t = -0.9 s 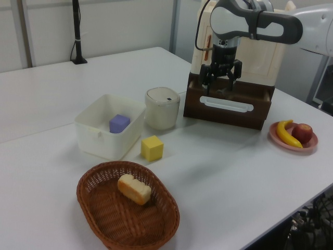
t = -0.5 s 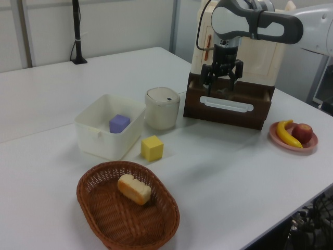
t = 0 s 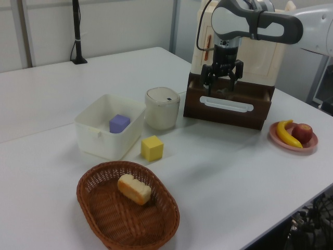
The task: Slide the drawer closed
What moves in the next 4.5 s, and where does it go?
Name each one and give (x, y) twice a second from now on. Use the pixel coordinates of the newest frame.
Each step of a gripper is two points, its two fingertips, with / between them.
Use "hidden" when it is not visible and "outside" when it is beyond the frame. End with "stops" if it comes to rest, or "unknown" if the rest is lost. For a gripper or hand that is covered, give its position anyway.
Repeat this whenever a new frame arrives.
brown drawer with white handle: (229, 101) (229, 101) (229, 101) (229, 101) (229, 100) (231, 93) stops
black robot gripper: (209, 95)/(232, 91) (213, 96)/(228, 94) (219, 103)/(225, 102) (219, 110)/(223, 110) (215, 110)/(218, 111) (217, 101)/(221, 103) (218, 99)/(222, 100) (207, 98)/(220, 97) (202, 95)/(221, 92) (204, 91)/(226, 86)

